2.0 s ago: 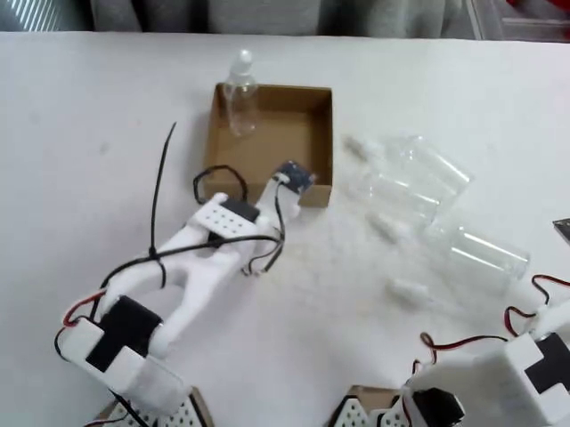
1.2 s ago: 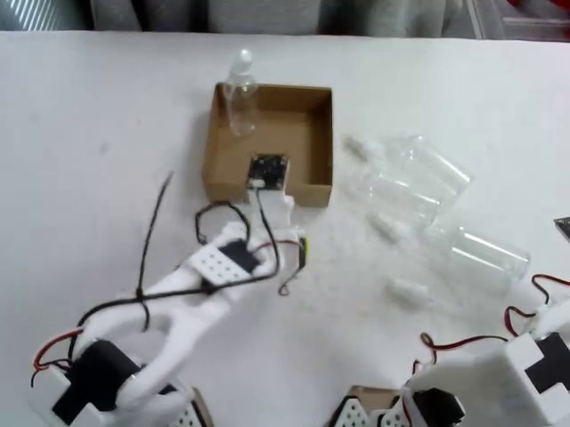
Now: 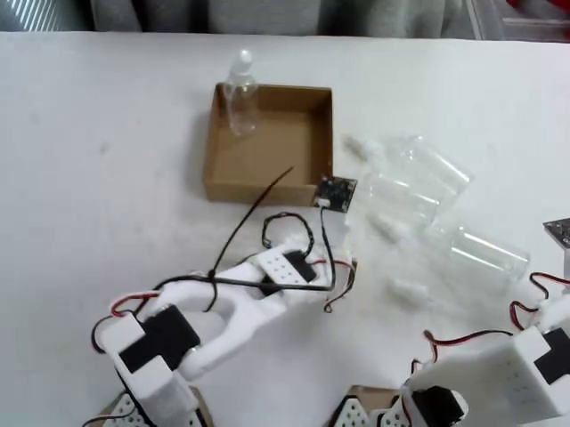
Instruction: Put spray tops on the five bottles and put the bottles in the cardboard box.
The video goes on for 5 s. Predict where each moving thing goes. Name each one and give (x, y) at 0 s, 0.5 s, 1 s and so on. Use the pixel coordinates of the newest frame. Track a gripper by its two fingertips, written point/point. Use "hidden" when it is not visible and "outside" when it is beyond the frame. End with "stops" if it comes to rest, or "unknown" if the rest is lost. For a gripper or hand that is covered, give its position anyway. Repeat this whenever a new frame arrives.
left gripper: (313, 262)/(340, 269) (305, 266)/(329, 276) (282, 279)/(297, 298) (237, 280)/(253, 300) (199, 306)/(212, 330) (210, 310)/(207, 345) (208, 320)/(207, 352) (193, 308)/(205, 337) (180, 294)/(197, 317) (175, 279)/(194, 299) (176, 275)/(195, 294)

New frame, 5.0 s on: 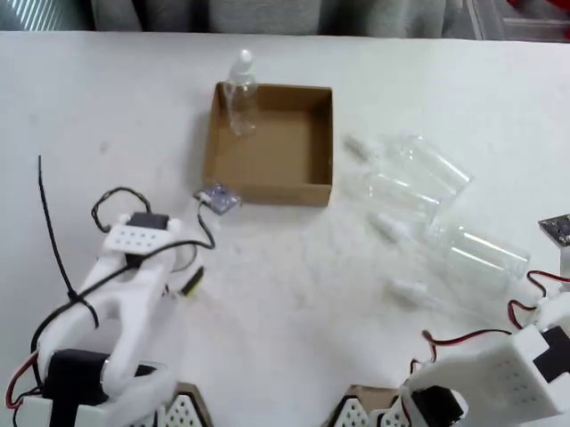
white spray top with dip tube: hidden hidden (216, 261) (216, 260) (216, 260) (216, 260) (216, 260) (218, 262) (221, 267) (223, 271) (224, 271)
left gripper: (176, 275)/(195, 294) (191, 263)/(211, 271) (195, 254)/(216, 252) (195, 250)/(226, 246) (195, 249)/(237, 244) (198, 253)/(241, 251) (203, 260)/(244, 258) (208, 264)/(244, 265) (211, 266)/(243, 271) (212, 267)/(249, 276) (212, 268)/(253, 277)

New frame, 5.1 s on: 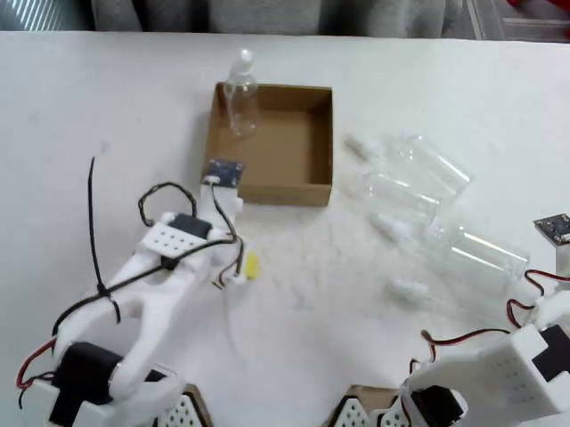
white spray top with dip tube: (224, 271) (224, 271) (221, 272) (218, 273) (216, 273) (213, 272) (213, 271) (209, 270) (206, 269) (206, 269) hidden
clear plastic bottle: hidden hidden hidden hidden hidden (449, 273) (401, 268) (364, 244) (345, 224) (334, 225) (317, 225)
left gripper: (212, 268)/(254, 277) (211, 276)/(252, 283) (211, 271)/(247, 277) (212, 265)/(242, 271) (210, 263)/(238, 269) (206, 262)/(234, 268) (206, 262)/(233, 268) (202, 261)/(230, 266) (199, 260)/(227, 264) (198, 252)/(227, 257) (187, 219)/(217, 226)
right gripper: outside outside outside outside outside (429, 246)/(468, 252) (378, 246)/(418, 242) (337, 218)/(378, 212) (321, 194)/(362, 189) (316, 196)/(357, 191) (302, 193)/(344, 188)

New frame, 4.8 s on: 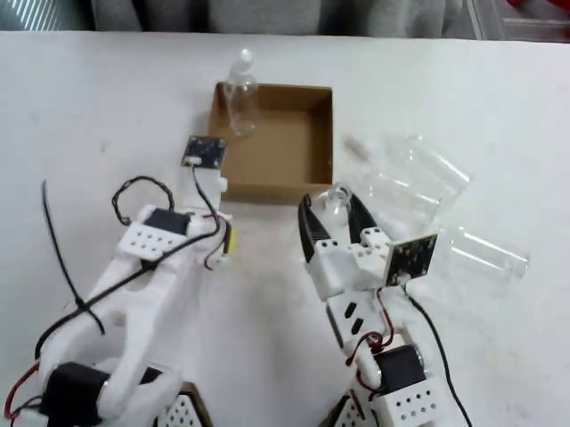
white spray top with dip tube: hidden hidden (165, 117) (182, 72) (206, 11) (229, 12) (248, 34) (262, 84) (262, 104) (264, 117) (269, 142)
clear plastic bottle: (322, 225) (305, 227) (267, 243) (257, 243) (254, 242) (251, 239) (239, 231) (239, 231) (243, 231) (244, 231) (252, 230)
left gripper: (198, 239)/(226, 246) (172, 185)/(204, 191) (149, 111)/(185, 116) (164, 61)/(211, 70) (185, 0)/(237, 4) (210, 0)/(262, 5) (231, 19)/(275, 35) (249, 72)/(286, 88) (251, 87)/(286, 106) (253, 106)/(286, 123) (255, 135)/(287, 148)
right gripper: (306, 194)/(348, 190) (290, 197)/(331, 189) (247, 222)/(286, 204) (233, 225)/(264, 202) (229, 226)/(260, 200) (224, 224)/(255, 199) (211, 218)/(246, 195) (210, 221)/(245, 197) (213, 224)/(249, 198) (214, 225)/(250, 198) (224, 221)/(264, 196)

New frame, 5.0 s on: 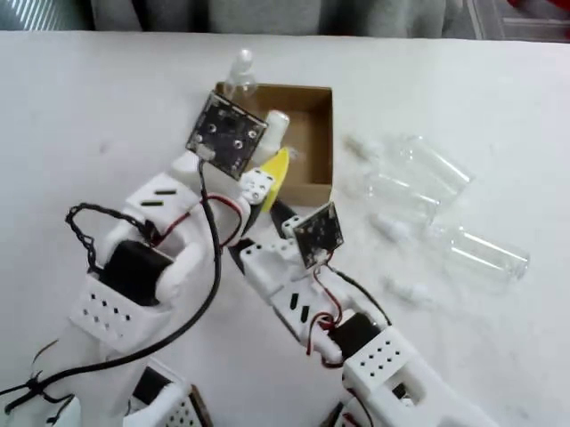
white spray top with dip tube: (269, 142) (256, 169) (258, 175) (260, 181) (261, 183) (266, 181) (278, 175) (294, 168) (310, 154) (320, 125) (312, 80)
clear plastic bottle: (252, 230) (252, 230) (255, 228) (257, 227) (260, 226) (264, 225) (273, 220) (285, 213) (298, 199) (301, 172) (292, 131)
left gripper: (255, 135)/(287, 148) (245, 159)/(276, 173) (248, 166)/(278, 180) (250, 173)/(280, 186) (244, 171)/(297, 205) (234, 174)/(304, 223) (212, 176)/(288, 225) (171, 164)/(217, 187) (123, 180)/(143, 186) (124, 212)/(139, 215) (144, 220)/(159, 223)
right gripper: (224, 221)/(264, 196) (224, 221)/(264, 196) (228, 216)/(268, 194) (232, 211)/(272, 192) (234, 209)/(273, 191) (238, 204)/(278, 189) (249, 197)/(290, 183) (264, 189)/(305, 178) (278, 172)/(321, 165) (283, 139)/(332, 133) (275, 97)/(324, 92)

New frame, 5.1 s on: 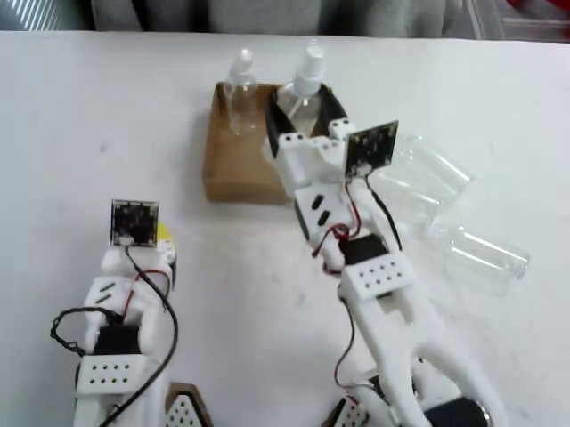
white spray top with dip tube: (310, 70) (307, 45) (298, 39) (298, 48) (297, 54) (289, 60) (286, 64) (288, 63) (289, 65) (291, 66) (293, 68)
clear plastic bottle: (290, 122) (295, 93) (286, 82) (289, 89) (288, 94) (286, 99) (288, 103) (289, 102) stops
right gripper: (273, 89)/(322, 84) (275, 63)/(316, 61) (269, 56)/(307, 55) (271, 66)/(307, 64) (272, 70)/(306, 68) (268, 74)/(301, 68) (265, 76)/(298, 68) (267, 75)/(300, 67) (269, 73)/(305, 66) (271, 71)/(310, 66) (273, 69)/(315, 66)

